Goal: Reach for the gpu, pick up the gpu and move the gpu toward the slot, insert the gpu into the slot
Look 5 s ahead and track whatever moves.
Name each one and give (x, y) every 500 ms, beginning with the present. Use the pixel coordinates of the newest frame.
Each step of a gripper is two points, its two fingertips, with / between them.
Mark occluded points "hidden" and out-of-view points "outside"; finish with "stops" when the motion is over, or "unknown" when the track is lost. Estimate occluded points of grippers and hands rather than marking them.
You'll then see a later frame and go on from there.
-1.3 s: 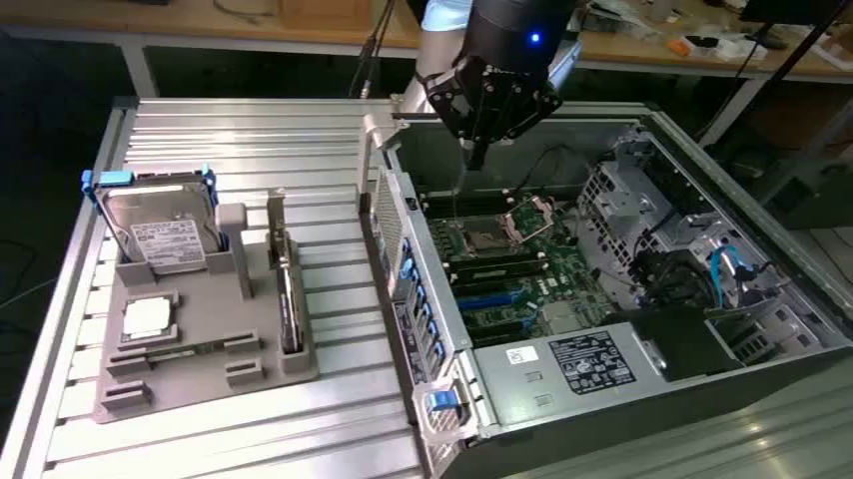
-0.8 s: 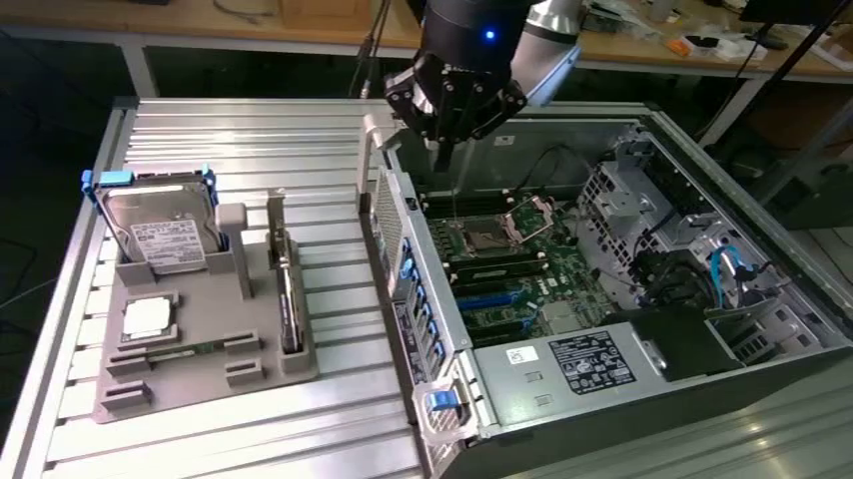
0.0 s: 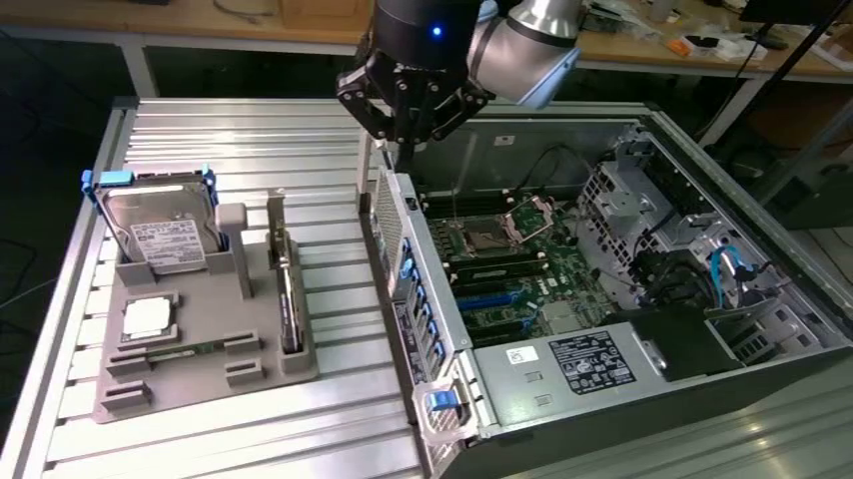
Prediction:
gripper: (404, 166)/(403, 166) (375, 167)/(375, 167) (350, 168)/(349, 168) (330, 169)/(329, 169) (308, 170)/(307, 170) (285, 171)/(284, 171) (268, 172)/(267, 172) (268, 172)/(267, 172) (268, 172)/(266, 172) (282, 172)/(251, 172) (291, 171)/(239, 172)

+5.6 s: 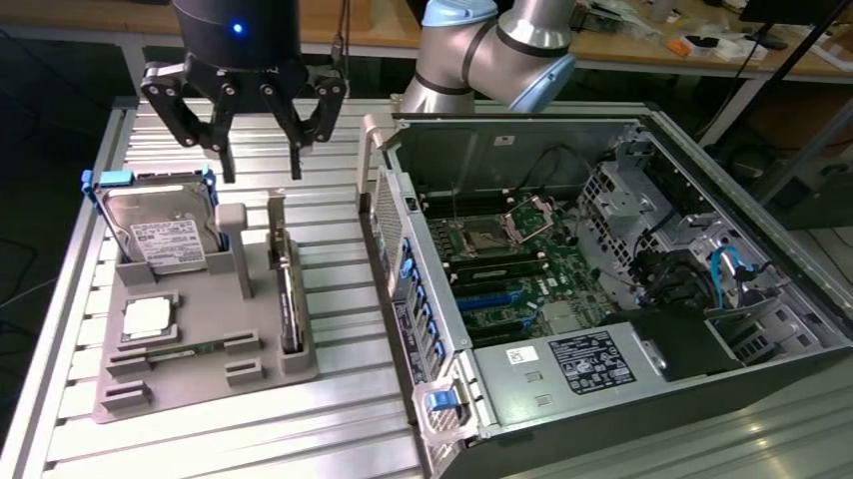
gripper: (293, 173)/(233, 176) (292, 183)/(234, 186) (292, 194)/(234, 198) (292, 204)/(234, 208) (292, 212)/(236, 217) (293, 222)/(237, 227) (295, 233)/(239, 238) (298, 239)/(244, 245) (303, 244)/(250, 250) (305, 250)/(253, 256) (306, 256)/(254, 262)

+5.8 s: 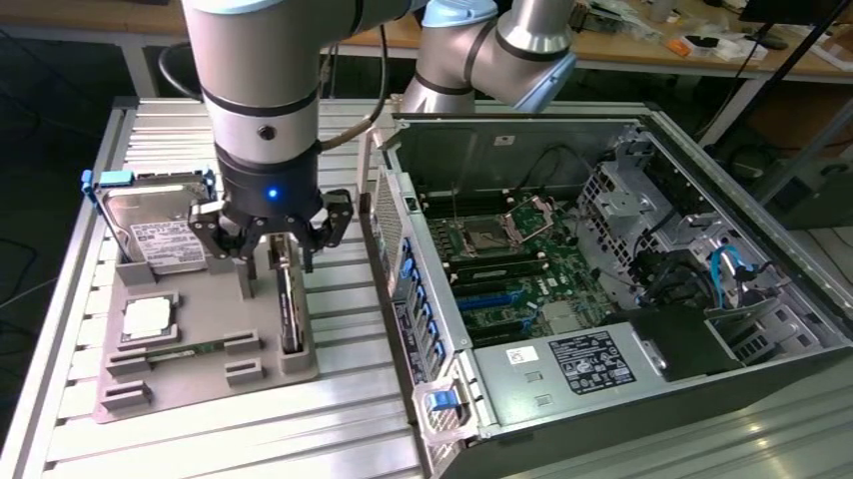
gripper: (306, 266)/(256, 273) (306, 272)/(257, 279) (307, 278)/(258, 285) (307, 285)/(259, 291) (309, 289)/(262, 296) (312, 291)/(265, 298) (312, 291)/(265, 298) (311, 291)/(265, 297) (311, 291)/(265, 297) (308, 292)/(269, 297) (297, 294)/(280, 296)

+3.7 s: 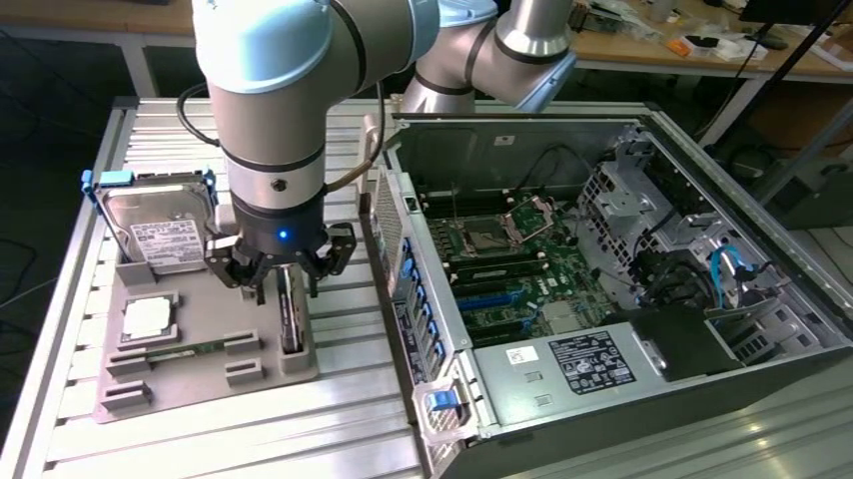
graphics card: (285, 281) (285, 281) (285, 281) (285, 281) (285, 280) (285, 278) (285, 276) (285, 273) (285, 269) (284, 265) (284, 260)
gripper: (311, 291)/(265, 297) (311, 291)/(265, 297) (302, 293)/(274, 297) (296, 294)/(280, 296) (296, 294)/(280, 296) (296, 292)/(280, 295) (296, 288)/(280, 290) (296, 283)/(279, 286) (295, 278)/(278, 280) (295, 272)/(278, 274) (294, 266)/(277, 268)

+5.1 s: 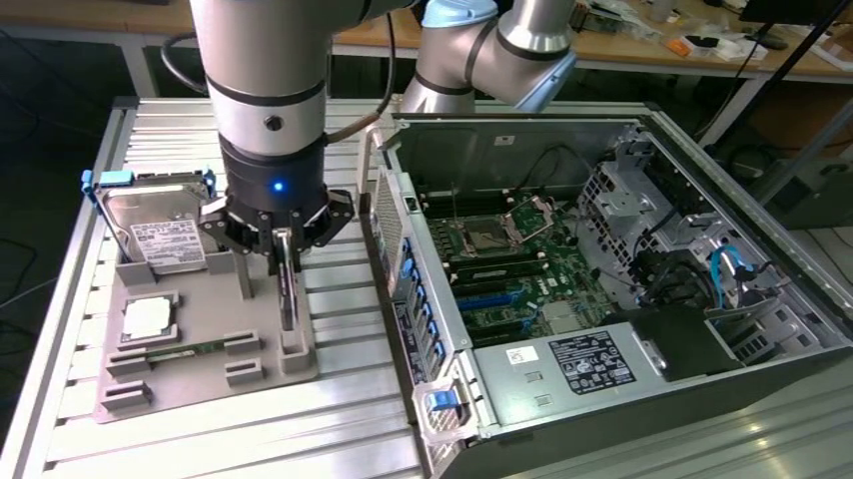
graphics card: (284, 259) (283, 254) (283, 248) (283, 243) (281, 234) (280, 223) (278, 213) (277, 203) (276, 192) (276, 181) (275, 169)
gripper: (294, 265)/(277, 267) (293, 258)/(276, 260) (293, 250)/(275, 252) (292, 243)/(274, 245) (291, 234)/(272, 236) (290, 221)/(271, 222) (289, 209)/(269, 211) (288, 198)/(267, 199) (287, 185)/(266, 186) (286, 173)/(264, 174) (285, 160)/(262, 161)

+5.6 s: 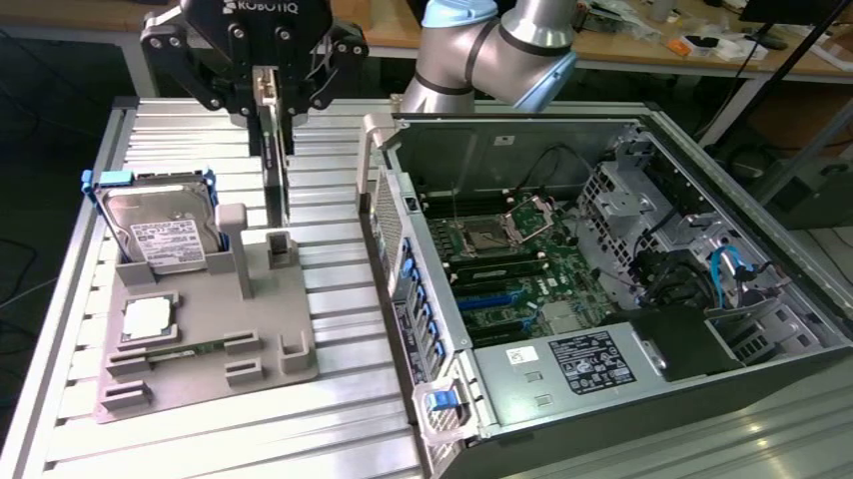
graphics card: (273, 154) (288, 152) (312, 152) (329, 152) (345, 152) (360, 151) (373, 150) (389, 150) (406, 151) (423, 151) (441, 152)
gripper: (284, 145)/(260, 145) (298, 144)/(275, 145) (322, 143)/(299, 144) (340, 143)/(318, 143) (355, 143)/(333, 143) (366, 142)/(345, 143) (377, 142)/(356, 143) (392, 142)/(372, 142) (408, 141)/(389, 142) (419, 141)/(400, 142) (437, 142)/(418, 142)

